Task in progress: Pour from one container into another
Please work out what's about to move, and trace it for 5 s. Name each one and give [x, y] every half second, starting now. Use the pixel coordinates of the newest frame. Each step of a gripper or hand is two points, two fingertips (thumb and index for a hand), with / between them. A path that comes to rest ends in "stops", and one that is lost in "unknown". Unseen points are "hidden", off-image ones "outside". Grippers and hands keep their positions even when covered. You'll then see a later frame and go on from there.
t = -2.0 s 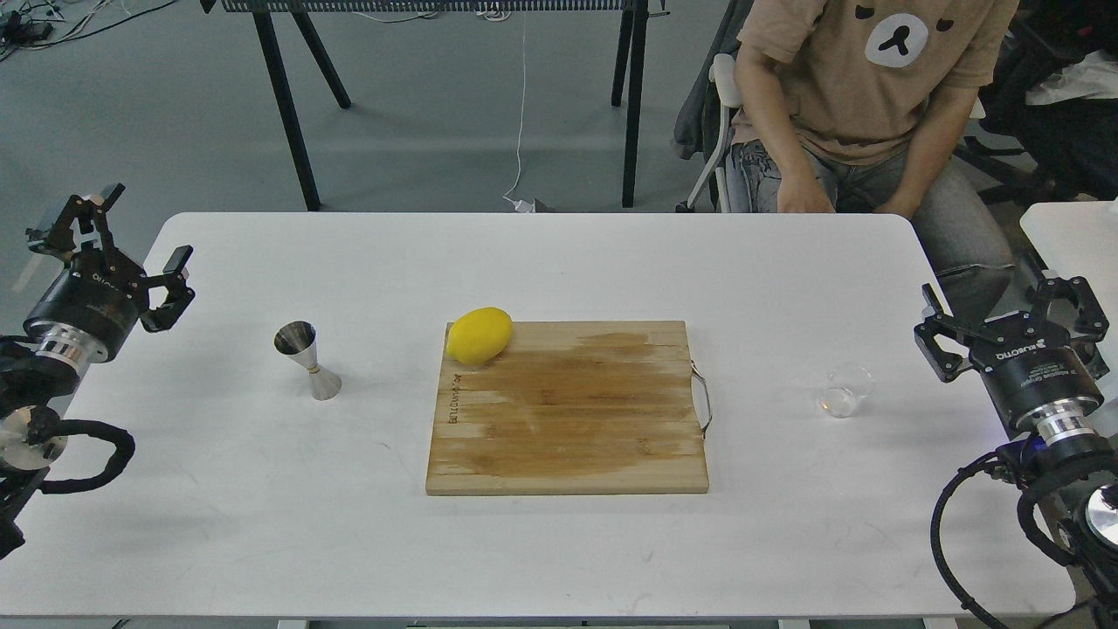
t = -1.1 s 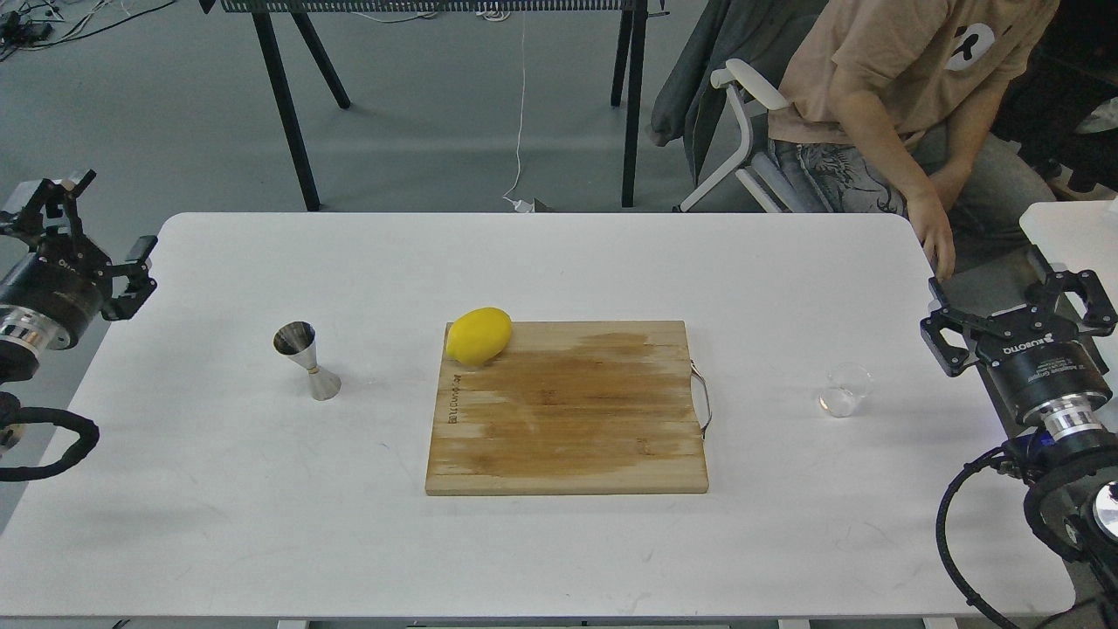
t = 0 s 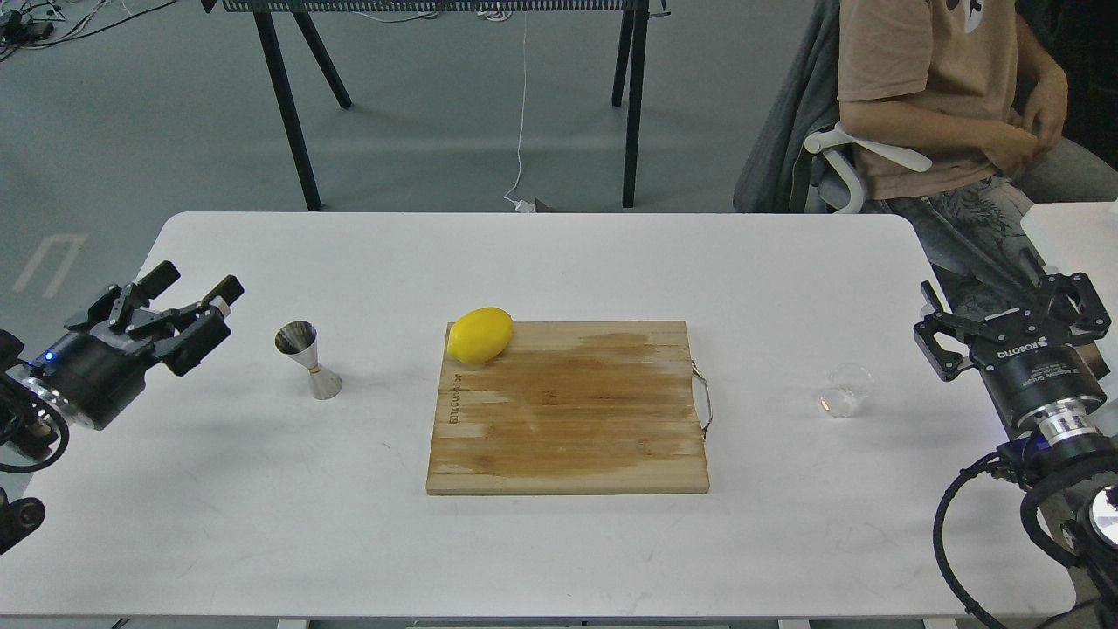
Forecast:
steel jigger: [307, 360] [307, 360] [307, 360] [307, 360] [307, 360] [307, 360] [338, 255] [542, 271] [619, 330] [580, 370] [578, 377]
hand on the left: [1032, 145]/[1036, 161] [1055, 157]/[1059, 171] [1042, 165]/[1038, 184] [1038, 168]/[1031, 189] [1031, 169]/[1024, 189] [1010, 185]/[1001, 209] stops
hand on the right: [1027, 122]/[1039, 150] [1046, 145]/[1062, 166] outside outside outside outside outside outside outside outside outside
robot's left gripper: [238, 281]/[178, 265] [295, 370]/[240, 357] [327, 392]/[273, 383] [353, 373]/[300, 363] [351, 362]/[306, 355] [339, 351]/[326, 349] [363, 263]/[358, 262] [603, 207]/[598, 205] [645, 340]/[640, 336] [608, 374]/[600, 367] [608, 381]/[595, 370]
robot's right gripper: [1024, 253]/[933, 281] [1025, 255]/[933, 284] [1027, 254]/[935, 282] [1030, 253]/[938, 282] [1033, 255]/[941, 285] [1033, 259]/[941, 288] [1040, 261]/[948, 289] [1049, 259]/[955, 287] stops

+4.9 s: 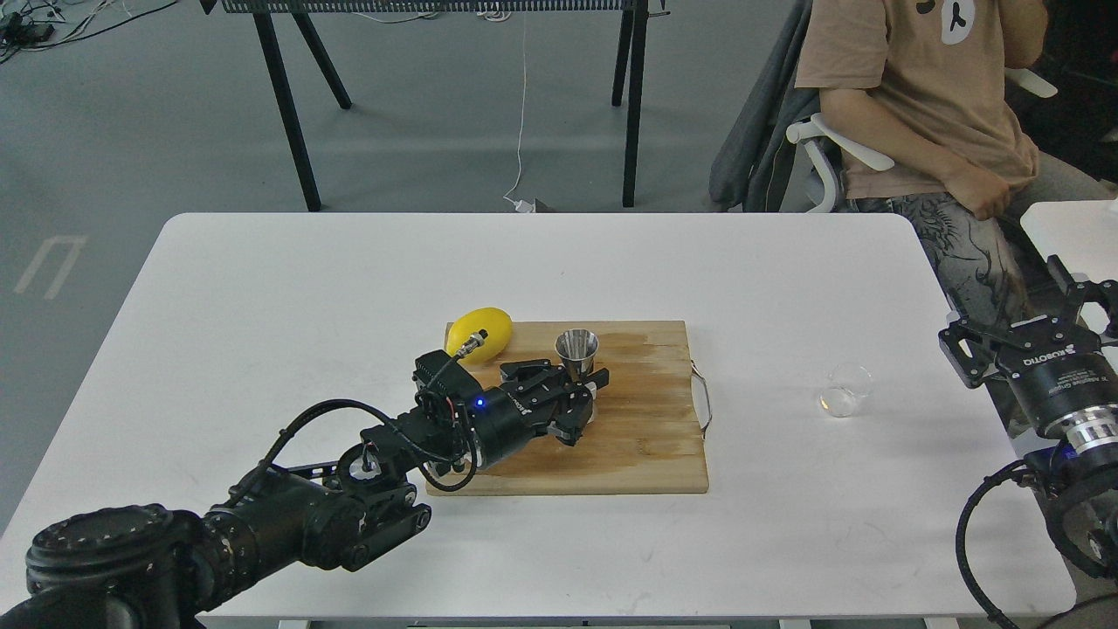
robot's left gripper: [608, 380]/[595, 369] [607, 385]/[585, 367] [608, 411]/[562, 373] [606, 417]/[560, 381] [570, 419]/[525, 384] [478, 342]/[433, 323] [367, 252]/[365, 303] [261, 169]/[303, 235] [266, 175]/[308, 241] stops
robot's right gripper: [1053, 260]/[959, 288] [1053, 259]/[958, 288] [1051, 260]/[958, 289] [1050, 262]/[956, 290] [1050, 262]/[956, 291] [1050, 261]/[957, 290] [1030, 263]/[938, 294] [1005, 341]/[919, 363] [951, 397]/[878, 421] [916, 398]/[848, 419] [878, 394]/[814, 415]

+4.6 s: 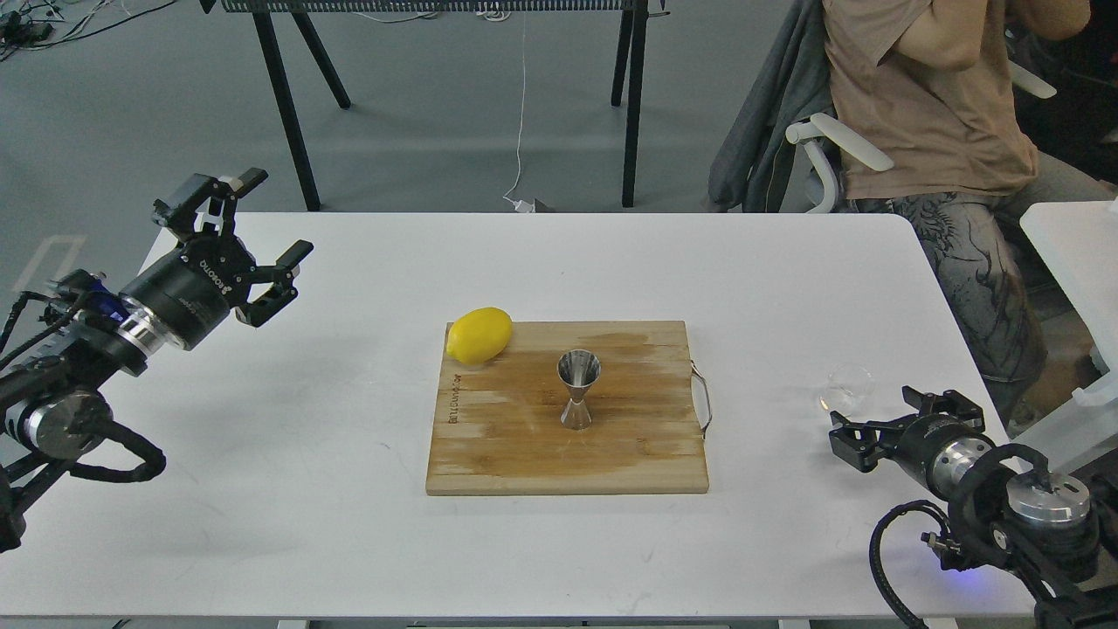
small clear glass cup: [844, 391] [844, 391] [844, 391] [844, 391] [840, 386] [833, 364] [753, 222] [645, 250] [600, 301] [591, 314] [581, 310]
hand on the right: outside outside outside [1043, 145]/[1060, 155] [1043, 145]/[1060, 155] [1039, 142]/[1057, 154] [1036, 140]/[1054, 154] [1036, 140]/[1053, 154] [1103, 92]/[1115, 87] [1039, 150]/[1057, 164] [1041, 149]/[1055, 161]
robot's right gripper: [910, 394]/[844, 415] [873, 391]/[810, 411] [868, 377]/[817, 393] [859, 375]/[822, 387] [849, 371]/[819, 382] [839, 349]/[810, 360] [773, 181]/[743, 206] [636, 223]/[622, 256] [589, 269]/[588, 300] [574, 287]/[578, 315] [563, 286]/[572, 312]

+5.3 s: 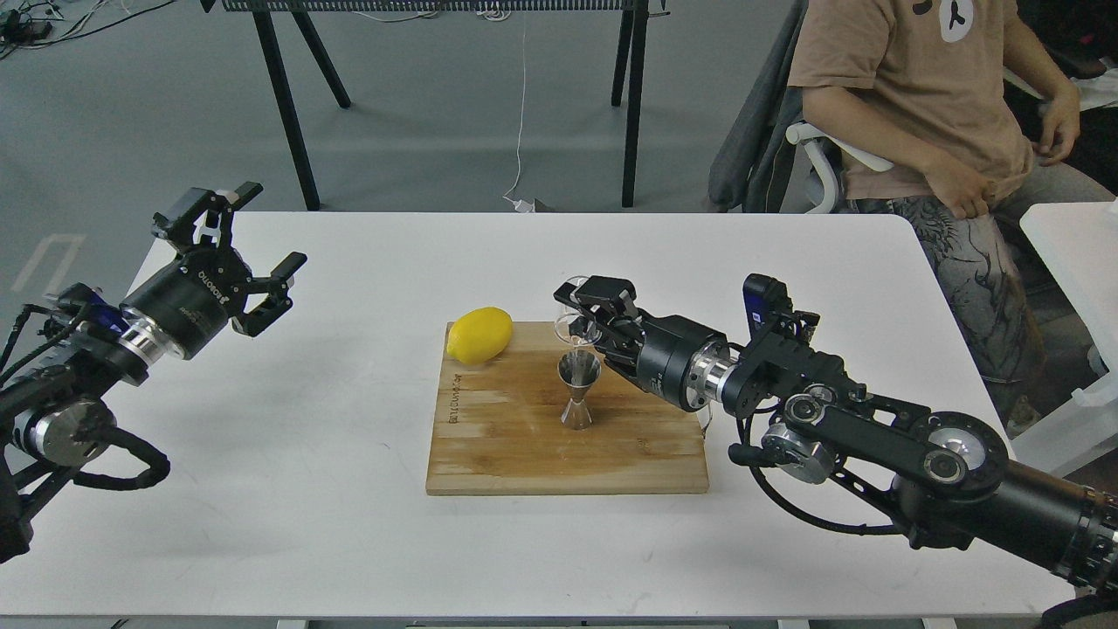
small clear glass cup: [580, 311] [581, 313] [582, 314] [579, 319] [581, 320] [579, 321] [578, 326] [664, 306] [774, 280] [878, 300] [877, 382]
hand on the left: [1001, 187]/[987, 213] [1001, 187]/[987, 213] [1001, 187]/[987, 213] [988, 202]/[975, 226] [980, 205]/[967, 230] stops
hand on the right: [1041, 149]/[1055, 161] [1041, 149]/[1055, 161] [1041, 149]/[1055, 161] [1041, 149]/[1054, 161] [1043, 149]/[1053, 161] [1062, 136]/[1077, 150] outside outside outside [1066, 173]/[1083, 185] [1066, 173]/[1083, 185]
robot's right gripper: [562, 292]/[572, 317] [562, 303]/[575, 325] [564, 300]/[578, 321] [561, 306]/[576, 326] [563, 304]/[580, 322] [558, 309]/[576, 326] [557, 317]/[576, 331] [565, 304]/[584, 320] [671, 195]/[655, 227] [893, 297]/[859, 301] [893, 369]/[861, 370]

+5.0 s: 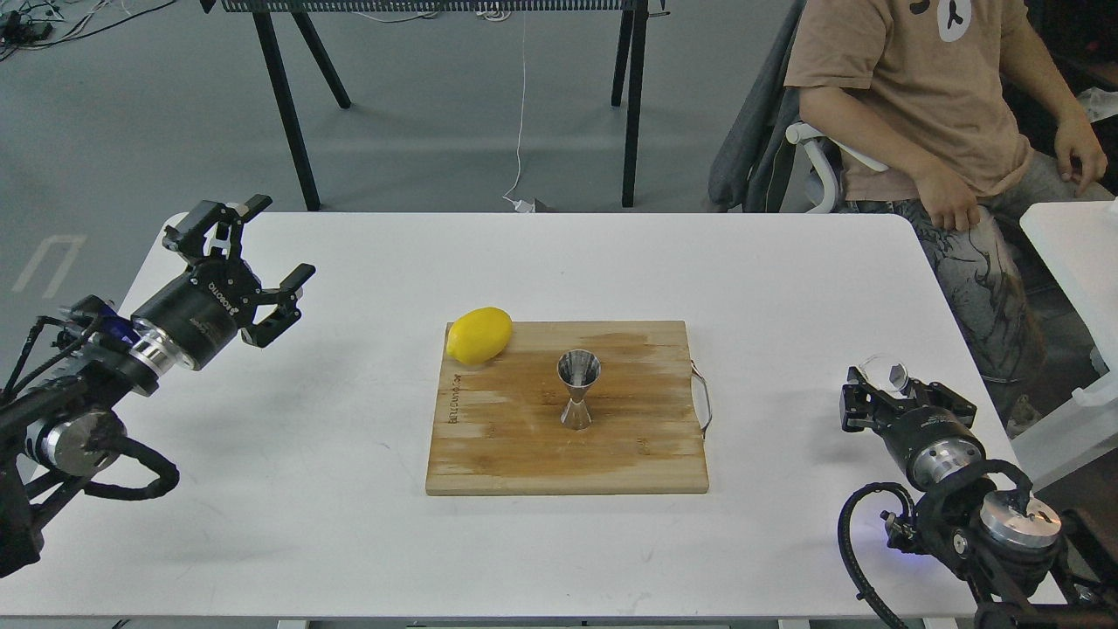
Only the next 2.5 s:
small clear glass cup: [877, 384] [870, 393] [854, 400] stops
robot's right gripper: [893, 370]/[861, 370] [885, 381]/[850, 381] [870, 386]/[832, 389] [879, 387]/[824, 391] [887, 382]/[819, 386] [967, 211]/[879, 254]

